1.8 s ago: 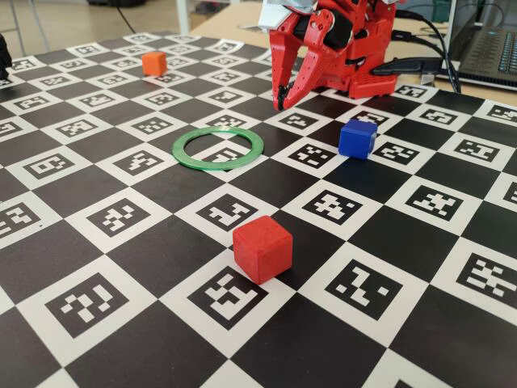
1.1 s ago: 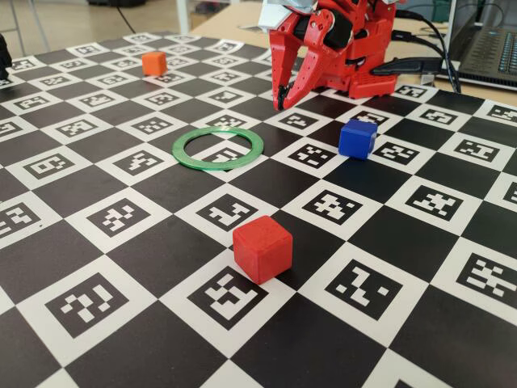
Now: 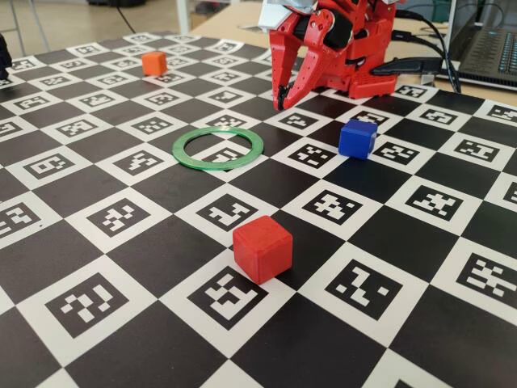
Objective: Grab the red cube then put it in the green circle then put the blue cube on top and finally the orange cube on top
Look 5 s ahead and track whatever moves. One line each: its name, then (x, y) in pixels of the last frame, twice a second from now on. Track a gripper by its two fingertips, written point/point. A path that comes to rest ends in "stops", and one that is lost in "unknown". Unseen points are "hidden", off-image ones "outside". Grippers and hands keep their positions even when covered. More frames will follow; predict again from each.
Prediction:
red robot gripper: (286, 108)/(278, 110) (285, 107)/(279, 108) outside (296, 28)/(313, 21) (264, 81)/(321, 68) (232, 172)/(312, 149) (205, 242)/(290, 205) (202, 277)/(282, 230) (199, 281)/(285, 238) (193, 280)/(289, 242) (188, 278)/(294, 247)

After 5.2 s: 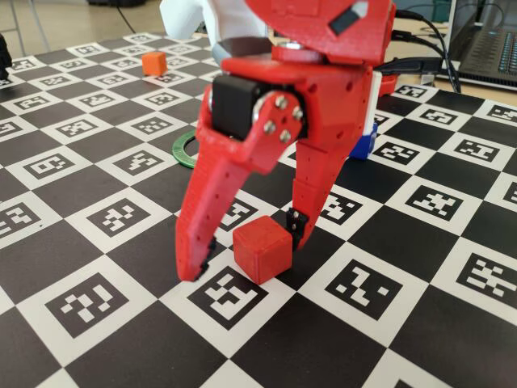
red cube: (263, 249) (263, 249) (265, 247) (254, 139) (242, 30) (236, 50) (224, 57) (213, 81) (208, 103) (216, 118) (216, 125)
red robot gripper: (190, 280)/(294, 250) (186, 286)/(290, 255) (237, 274)/(285, 247) (227, 162)/(272, 140) (217, 51)/(259, 34) (217, 70)/(246, 55) (205, 74)/(235, 61) (195, 98)/(225, 86) (190, 118)/(220, 108) (198, 134)/(227, 121) (199, 141)/(228, 128)

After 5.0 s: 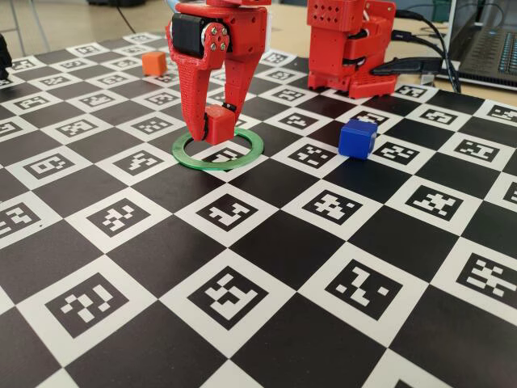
red robot gripper: (199, 141)/(228, 128) (200, 145)/(229, 131) (201, 148)/(230, 134) (201, 150)/(230, 136) (196, 141)/(231, 126) (190, 118)/(233, 103) (185, 87)/(234, 75) (181, 51)/(235, 43) (238, 57)/(291, 48) (320, 71)/(360, 53) (348, 98)/(378, 83)

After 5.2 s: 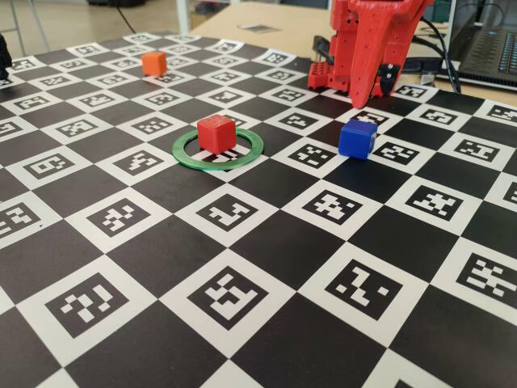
blue cube: (358, 139) (358, 139) (358, 139) (358, 139) (358, 139) (358, 139) (358, 139) (357, 136) (335, 86) (292, 42) (236, 51)
red robot gripper: (359, 108)/(385, 95) (348, 136)/(376, 117) (343, 153)/(371, 132) (341, 160)/(368, 138) (336, 165)/(364, 141) (339, 167)/(367, 142) (348, 163)/(368, 143) (349, 158)/(366, 140) (324, 107)/(345, 91) (279, 62)/(304, 48) (219, 72)/(249, 57)

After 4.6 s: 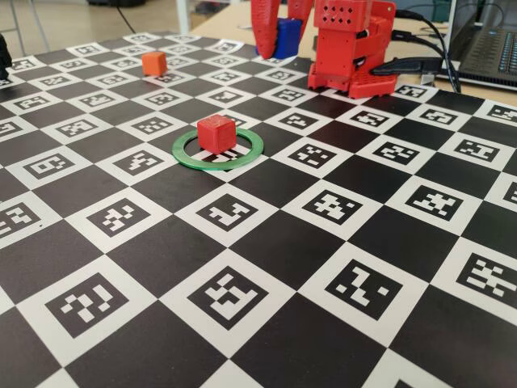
blue cube: (279, 38) (225, 54) (213, 75) (207, 91) (211, 97) (216, 102) stops
red robot gripper: (267, 58)/(292, 44) (208, 75)/(238, 61) (196, 96)/(228, 82) (189, 112)/(222, 98) (195, 118)/(226, 104) (200, 124)/(231, 108) (198, 128)/(232, 111) (191, 128)/(236, 110) (165, 105)/(235, 87) (136, 37)/(205, 30) (137, 19)/(186, 17)

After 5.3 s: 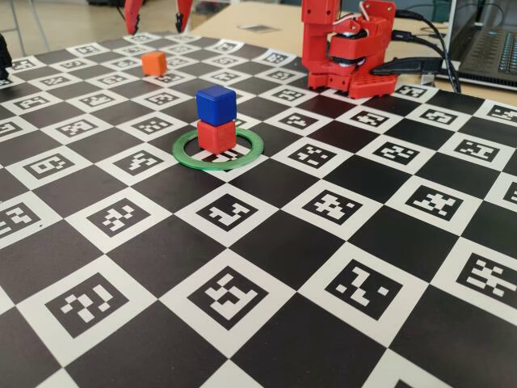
orange cube: (154, 64) (154, 64) (154, 64) (154, 64) (154, 64) (154, 64) (154, 64) (158, 63) (166, 58) (165, 0) hidden
red robot gripper: (132, 35)/(180, 32) (122, 48)/(171, 44) (123, 61)/(170, 55) (128, 70)/(172, 64) (132, 72)/(170, 64) (135, 76)/(166, 65) (134, 77)/(161, 65) (146, 76)/(161, 65) (155, 70)/(170, 60) (151, 7)/(168, 0) outside

